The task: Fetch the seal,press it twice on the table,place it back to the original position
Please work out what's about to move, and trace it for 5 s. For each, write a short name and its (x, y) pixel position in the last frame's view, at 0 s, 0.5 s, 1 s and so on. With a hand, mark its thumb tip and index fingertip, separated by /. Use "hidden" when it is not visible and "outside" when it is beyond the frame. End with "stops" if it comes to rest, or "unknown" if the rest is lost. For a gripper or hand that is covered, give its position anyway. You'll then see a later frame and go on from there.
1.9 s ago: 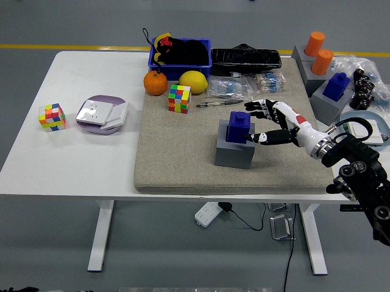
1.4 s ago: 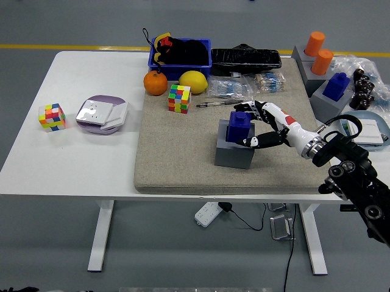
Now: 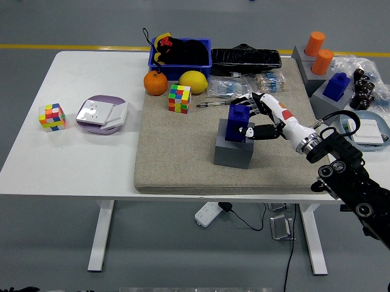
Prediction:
blue square seal: (237, 123) (267, 110) (287, 122) (288, 127) (286, 118) (260, 107) (242, 119) (238, 124) (234, 124) (237, 126) (238, 127)
black and white robot hand: (235, 129)/(231, 103) (263, 116)/(263, 89) (283, 127)/(285, 102) (284, 132)/(286, 108) (282, 125)/(285, 99) (256, 114)/(257, 86) (239, 125)/(238, 98) (236, 130)/(232, 104) (232, 130)/(229, 105) (234, 131)/(231, 105) (236, 132)/(233, 107)

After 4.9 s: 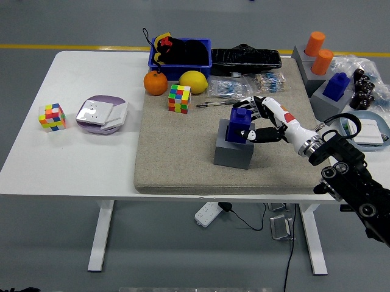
black and white robot hand: (236, 132)/(233, 106) (235, 133)/(232, 108) (234, 136)/(231, 106) (233, 137)/(233, 101) (243, 134)/(251, 92) (283, 124)/(295, 91) (330, 115)/(346, 90) (344, 117)/(355, 94) (353, 117)/(367, 96) (360, 117)/(375, 96) (361, 117)/(376, 97)

